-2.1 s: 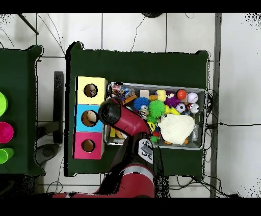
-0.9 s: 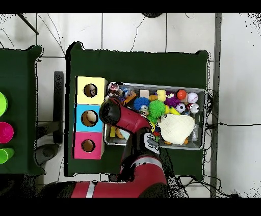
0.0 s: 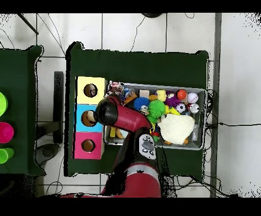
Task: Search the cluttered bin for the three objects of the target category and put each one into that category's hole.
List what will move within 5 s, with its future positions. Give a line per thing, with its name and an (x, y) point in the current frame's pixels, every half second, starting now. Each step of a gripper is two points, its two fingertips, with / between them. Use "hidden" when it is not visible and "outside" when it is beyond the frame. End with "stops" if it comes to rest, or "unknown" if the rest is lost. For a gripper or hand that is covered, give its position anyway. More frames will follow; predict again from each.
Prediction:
multicolored knotted rope toy: (117, 93) (115, 91) (114, 88) (99, 91) (88, 93) (92, 94) (92, 93) (92, 92) (92, 91) (90, 90) (88, 90)
gripper: (118, 95)/(118, 95) (116, 92)/(116, 92) (119, 88)/(119, 88) (103, 90)/(103, 90) (90, 94)/(90, 94) (95, 95)/(95, 95) (98, 95)/(98, 95) (97, 94)/(97, 94) (97, 93)/(97, 93) (93, 93)/(93, 93) (90, 94)/(90, 94)

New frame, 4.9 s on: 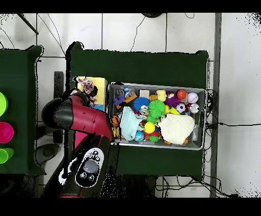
gripper: (90, 93)/(90, 93) (90, 94)/(90, 94) (86, 90)/(93, 94) (86, 89)/(93, 94) (88, 89)/(95, 94) (88, 91)/(96, 96) (88, 91)/(95, 95) (85, 91)/(93, 96) (80, 92)/(88, 97) (82, 92)/(86, 95) (88, 94)/(88, 94)

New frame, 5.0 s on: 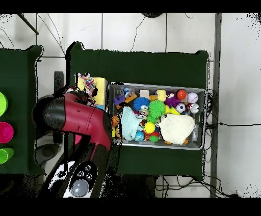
gripper: (87, 94)/(87, 94) (89, 93)/(89, 93) (93, 92)/(93, 92) (94, 93)/(94, 93) (93, 93)/(93, 93) (92, 87)/(92, 87) (94, 83)/(94, 83) (95, 84)/(95, 84) (95, 83)/(95, 83) (97, 90)/(97, 90) (100, 102)/(100, 102)

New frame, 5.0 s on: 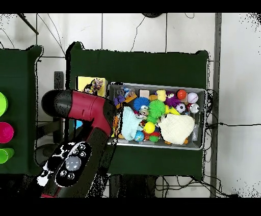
multicolored knotted rope toy: (93, 91) (93, 89) (92, 88) (92, 88) (90, 87) (90, 87) (91, 87) (91, 90) (90, 89) stops
gripper: (101, 102)/(101, 102) (104, 101)/(104, 101) (101, 100)/(101, 100) (97, 97)/(97, 97) (93, 95)/(93, 95) (91, 98)/(91, 98) (91, 94)/(91, 94) (93, 91)/(93, 91) (91, 92)/(91, 92) stops

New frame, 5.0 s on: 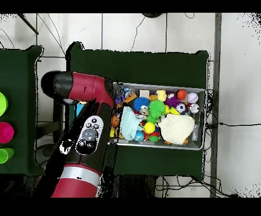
gripper: (90, 94)/(90, 94) (84, 91)/(84, 91) (81, 86)/(81, 86) (78, 77)/(78, 77) (77, 69)/(77, 69) (84, 65)/(84, 65) (91, 60)/(91, 60) (97, 59)/(97, 59) (105, 58)/(105, 58) (106, 56)/(106, 56) (106, 56)/(106, 56)

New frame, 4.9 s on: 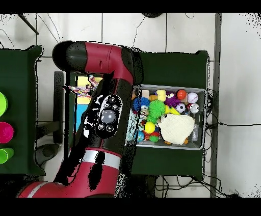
gripper: (106, 56)/(106, 56) (107, 63)/(107, 63) (108, 72)/(108, 72) (104, 75)/(104, 75) (98, 78)/(98, 78) (95, 81)/(95, 81) (94, 82)/(94, 82) (92, 83)/(92, 83) stops

